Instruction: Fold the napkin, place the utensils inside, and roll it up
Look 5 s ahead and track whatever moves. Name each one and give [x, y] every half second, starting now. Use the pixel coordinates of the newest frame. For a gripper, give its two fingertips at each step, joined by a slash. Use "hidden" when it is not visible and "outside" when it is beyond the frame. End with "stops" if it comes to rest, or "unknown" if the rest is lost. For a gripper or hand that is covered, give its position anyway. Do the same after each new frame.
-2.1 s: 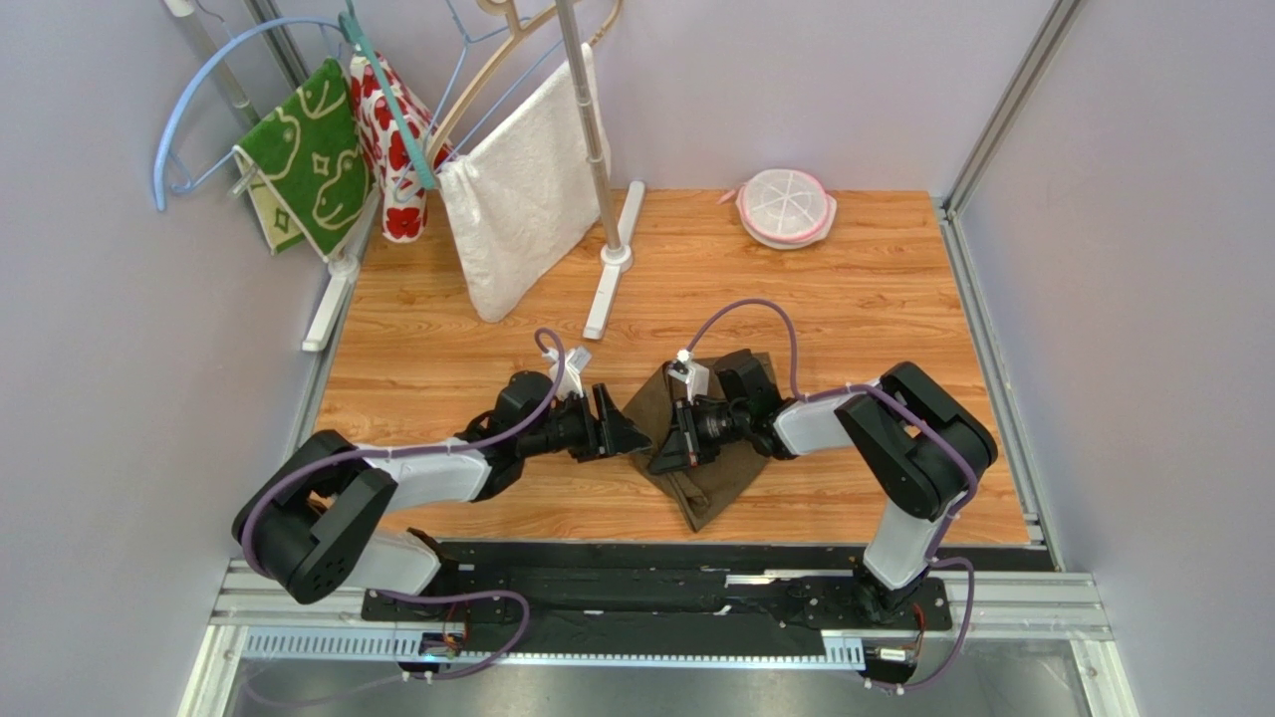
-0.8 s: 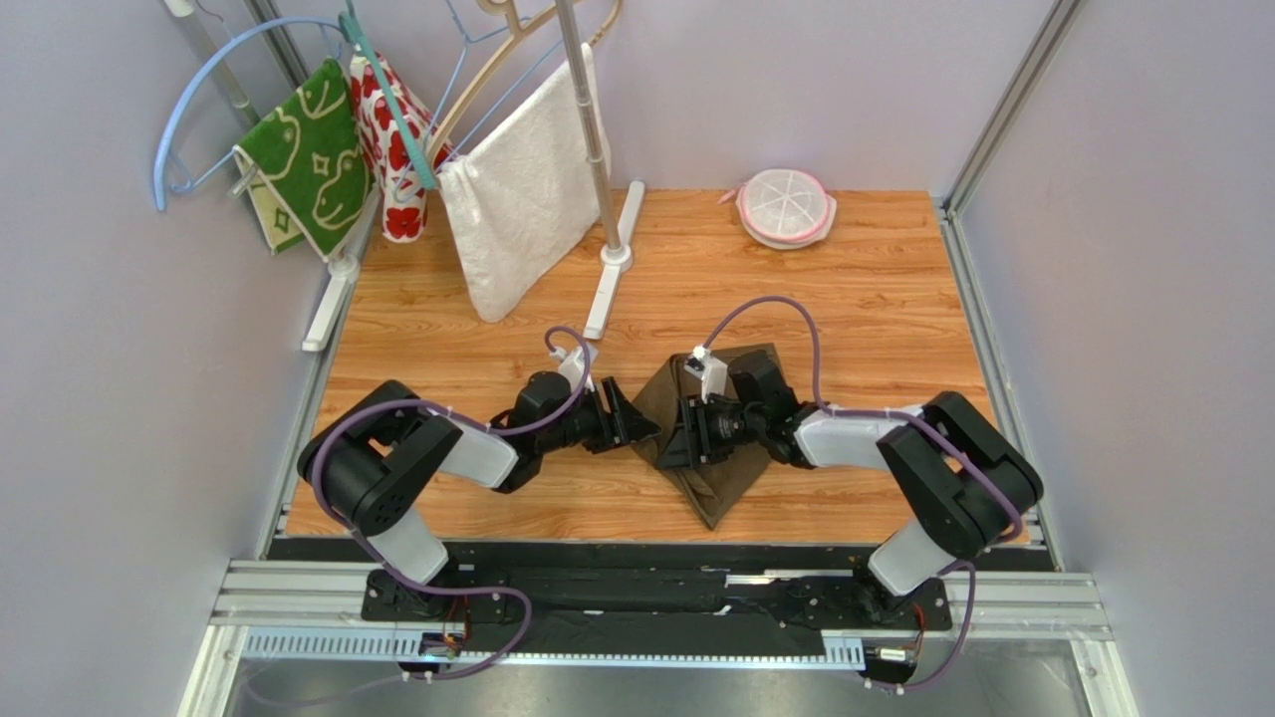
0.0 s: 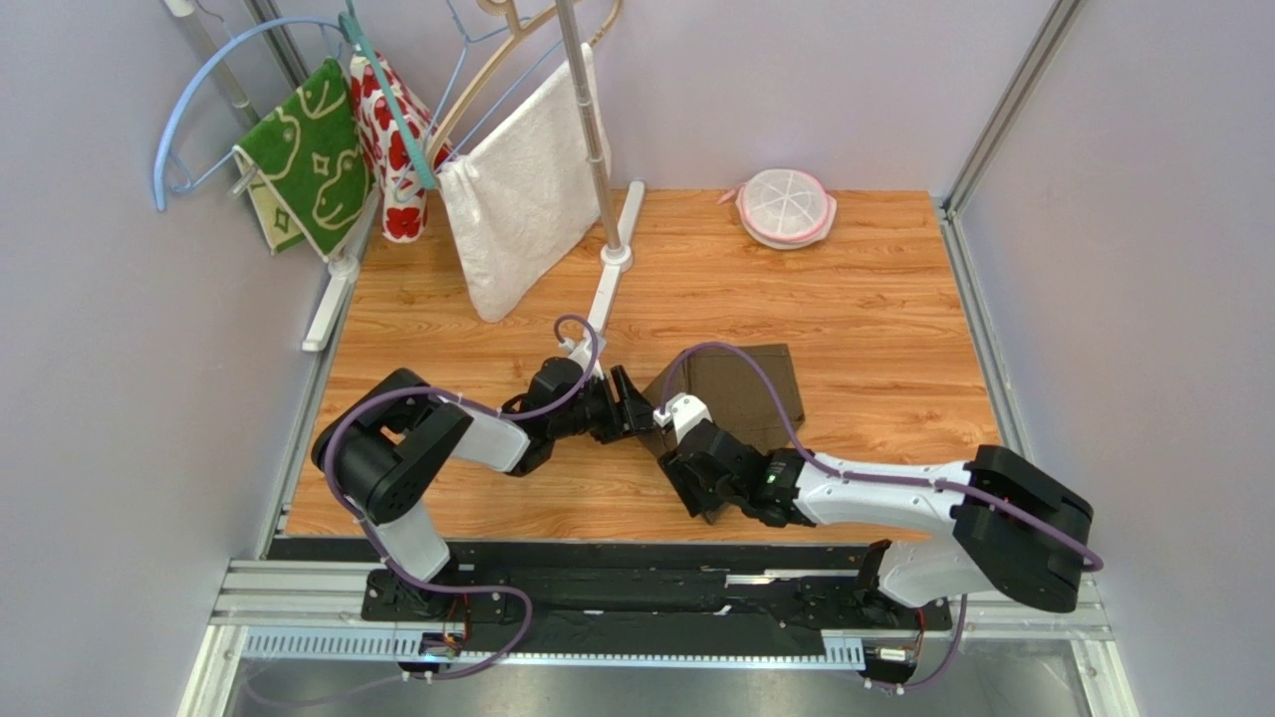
brown cloth napkin: [725, 418] [719, 426] [713, 432] [711, 432] [711, 432] [711, 430] [705, 427] [692, 423] stops
robot's left gripper: [650, 425]/[668, 417] [644, 424]/[666, 416] [605, 406]/[635, 409] [599, 429]/[629, 435] [614, 418]/[639, 425] [634, 420]/[635, 420] [627, 416]/[627, 416] [609, 426]/[609, 426] stops
robot's right gripper: [680, 490]/[703, 471] [688, 487]/[688, 487] [677, 499]/[678, 498] [676, 496]/[676, 496] [676, 496]/[676, 496] [674, 495]/[674, 495] [678, 476]/[694, 470] [676, 508]/[698, 487] [659, 508]/[681, 483] [673, 518]/[688, 500] [697, 496]/[697, 496]

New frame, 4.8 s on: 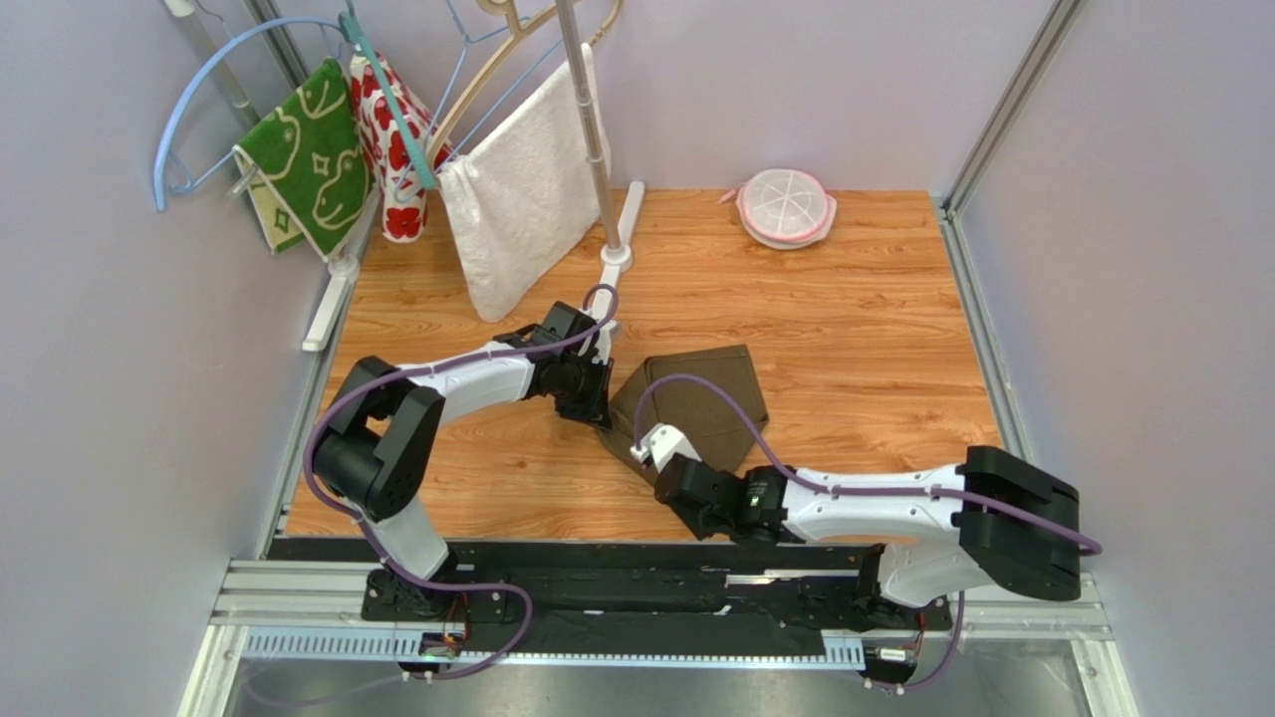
brown cloth napkin: [689, 418] [687, 415] [687, 412] [687, 410] [687, 410] [682, 404] [681, 402] [681, 402] [681, 406] [666, 424] [660, 428]
robot's left gripper: [607, 425]/[607, 425] [605, 425]/[605, 425] [605, 424]/[605, 424] [606, 425]/[606, 425] [606, 425]/[606, 425] [606, 425]/[606, 425] [606, 425]/[606, 425] [606, 425]/[606, 425] [598, 421]/[611, 423] [554, 423]/[587, 424] [567, 432]/[597, 427]
robot's right gripper: [688, 509]/[692, 505] [694, 497]/[694, 497] [685, 481]/[705, 474] [639, 488]/[657, 463] [637, 485]/[650, 462] [641, 470]/[655, 449] [643, 464]/[660, 440] [646, 465]/[661, 441] [647, 453]/[651, 449] [634, 473]/[636, 471] [627, 479]/[629, 476]

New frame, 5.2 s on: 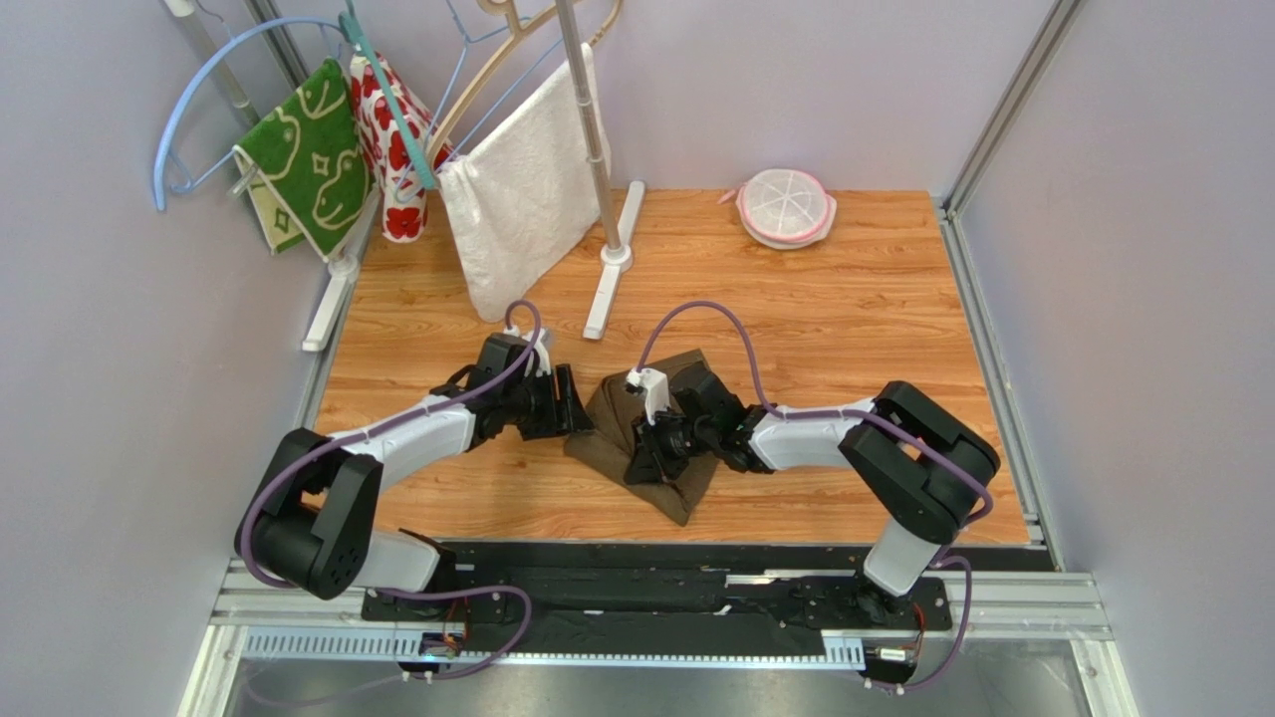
robot's left gripper: [567, 430]/[591, 425] [582, 434]/[582, 434] [585, 430]/[585, 430] [586, 430]/[586, 430] [586, 430]/[586, 430] [551, 407]/[585, 405] [553, 425]/[584, 423] [567, 419]/[587, 417] [583, 420]/[583, 420] stops
robot's right gripper: [627, 479]/[629, 477] [626, 484]/[637, 474] [623, 468]/[641, 445] [630, 495]/[648, 469] [633, 491]/[643, 476] [632, 481]/[636, 477] [631, 480]/[634, 478] [630, 482]/[633, 481] [628, 484]/[636, 479] [657, 456]/[678, 441] [656, 500]/[676, 476]

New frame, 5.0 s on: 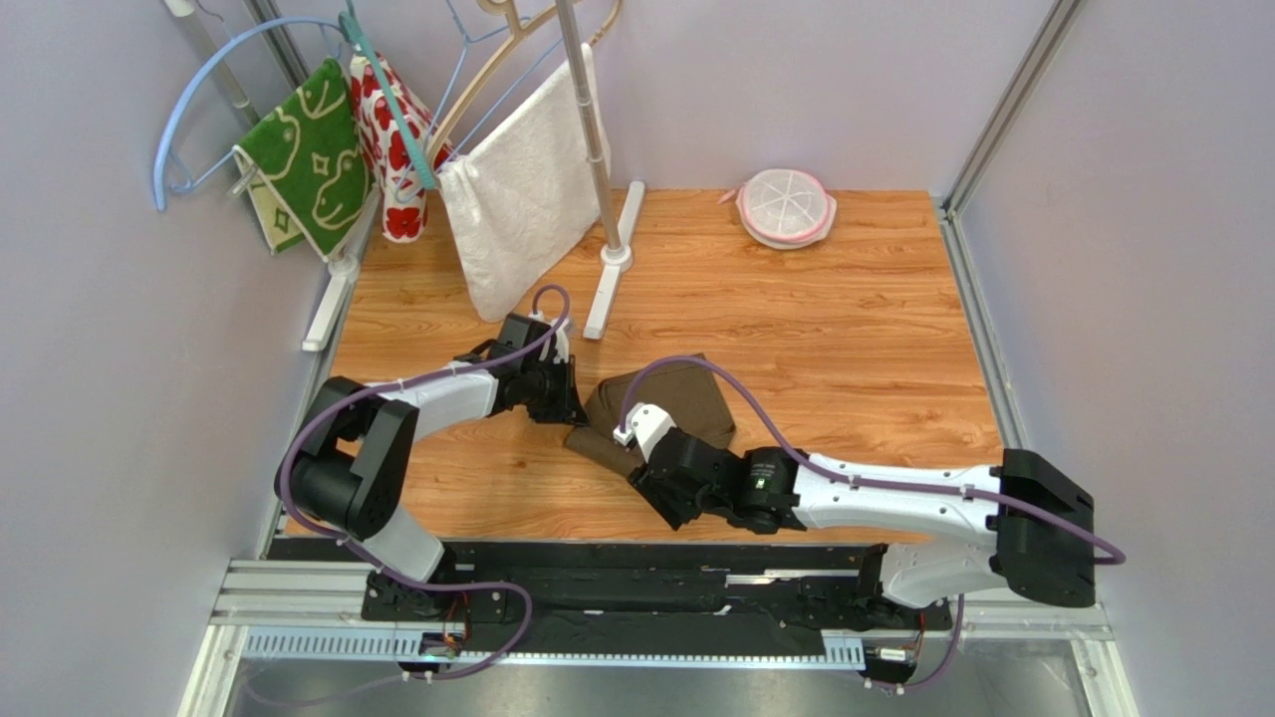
robot's left gripper: [584, 420]/[584, 420] [585, 420]/[585, 420] [585, 420]/[585, 420] [546, 390]/[576, 388] [552, 402]/[576, 402] [572, 396]/[579, 396] [587, 400]/[587, 400] stops
robot's right gripper: [657, 501]/[677, 477] [678, 511]/[695, 491] [680, 499]/[685, 495] [668, 499]/[671, 497] [656, 498]/[658, 497] [655, 498]/[657, 497] [652, 499]/[665, 493] [681, 478]/[707, 466] [679, 473]/[700, 459] [684, 478]/[684, 478] [682, 484]/[682, 484]

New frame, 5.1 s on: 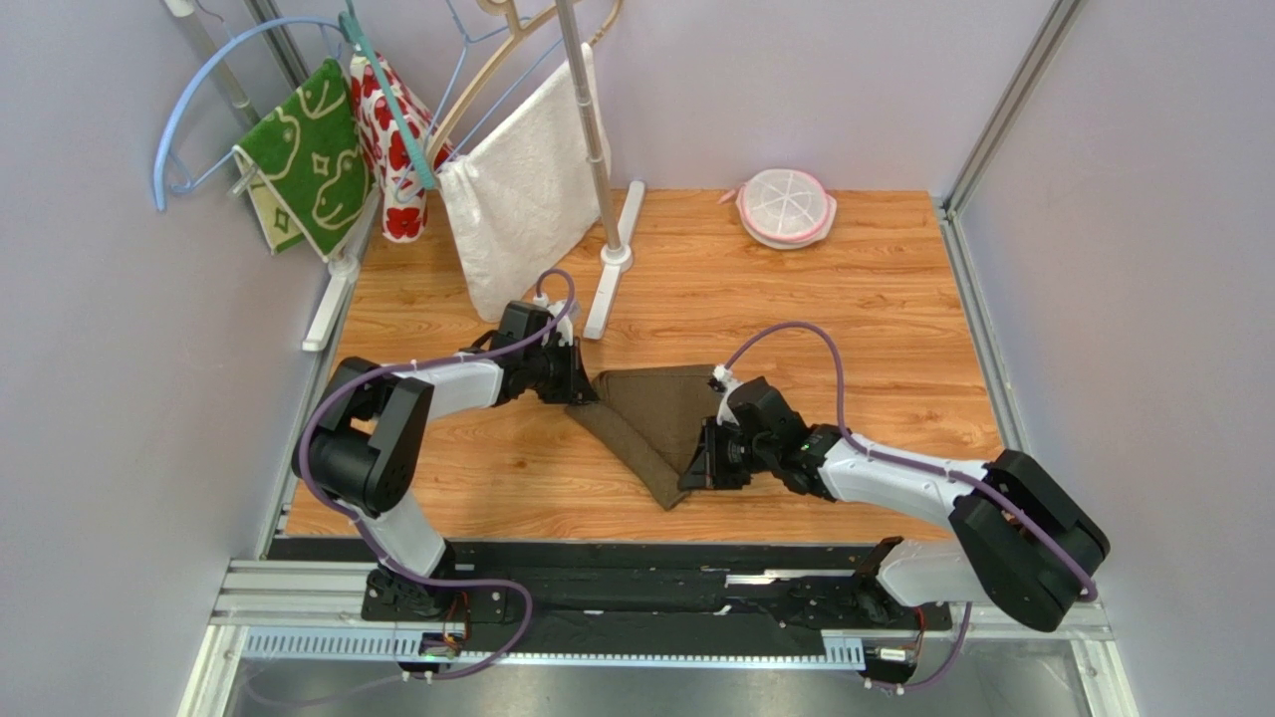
robot's left gripper: [595, 398]/[595, 398] [597, 397]/[597, 397] [599, 396]/[599, 396] [600, 396]/[600, 396] [601, 395]/[601, 395] [597, 394]/[605, 393] [555, 376]/[582, 376] [562, 391]/[574, 391] [573, 399]/[573, 399] [580, 394]/[580, 394] [583, 393]/[583, 393]
robot's right gripper: [679, 485]/[679, 485] [683, 485]/[683, 485] [655, 468]/[680, 457] [645, 501]/[670, 478] [655, 494]/[679, 472] [666, 483]/[672, 478] [653, 482]/[658, 478] [647, 483]/[651, 481] [648, 484]/[657, 479] [667, 467]/[690, 452] [635, 469]/[656, 444]

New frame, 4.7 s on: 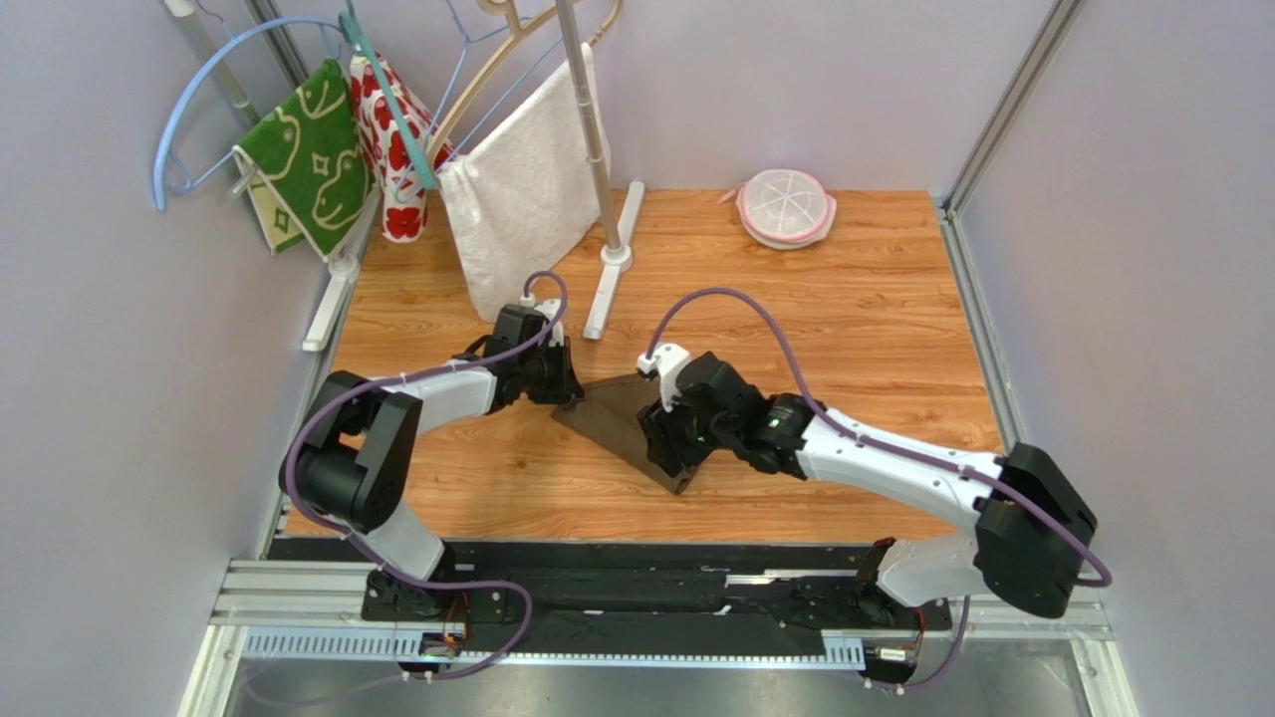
robot's left gripper: [581, 394]/[581, 394] [583, 392]/[583, 392] [566, 392]/[590, 391] [542, 394]/[569, 393] [556, 392]/[570, 392] [574, 395]/[574, 395] [581, 393]/[581, 393] [582, 392]/[582, 392] [582, 393]/[582, 393] [559, 385]/[584, 384] [541, 393]/[567, 393]
robot's right gripper: [650, 456]/[673, 436] [633, 475]/[651, 449] [639, 464]/[645, 456] [637, 462]/[642, 457] [630, 463]/[635, 459] [636, 471]/[652, 459] [627, 462]/[647, 439] [622, 457]/[637, 436] [627, 451]/[638, 437] [625, 444]/[631, 438] [628, 440]/[633, 437]

